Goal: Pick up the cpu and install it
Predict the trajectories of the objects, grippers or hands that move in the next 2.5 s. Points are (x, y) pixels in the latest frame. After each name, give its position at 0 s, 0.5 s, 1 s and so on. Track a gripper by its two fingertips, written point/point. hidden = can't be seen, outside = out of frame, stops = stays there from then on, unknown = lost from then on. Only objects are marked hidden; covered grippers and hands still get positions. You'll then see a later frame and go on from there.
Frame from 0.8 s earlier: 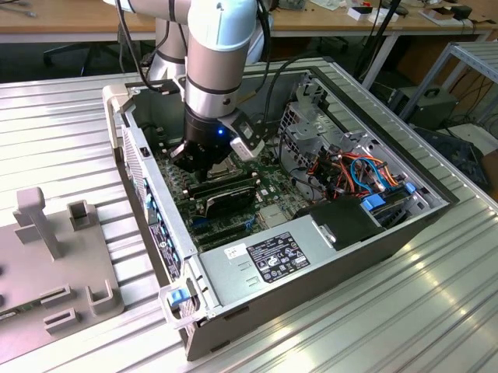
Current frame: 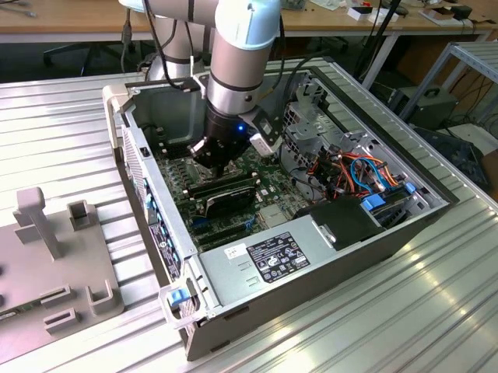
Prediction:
gripper: (219, 173)/(219, 173) (220, 170)/(220, 170) (219, 165)/(219, 165) (218, 161)/(218, 161) (218, 159)/(218, 159) (219, 153)/(218, 153)

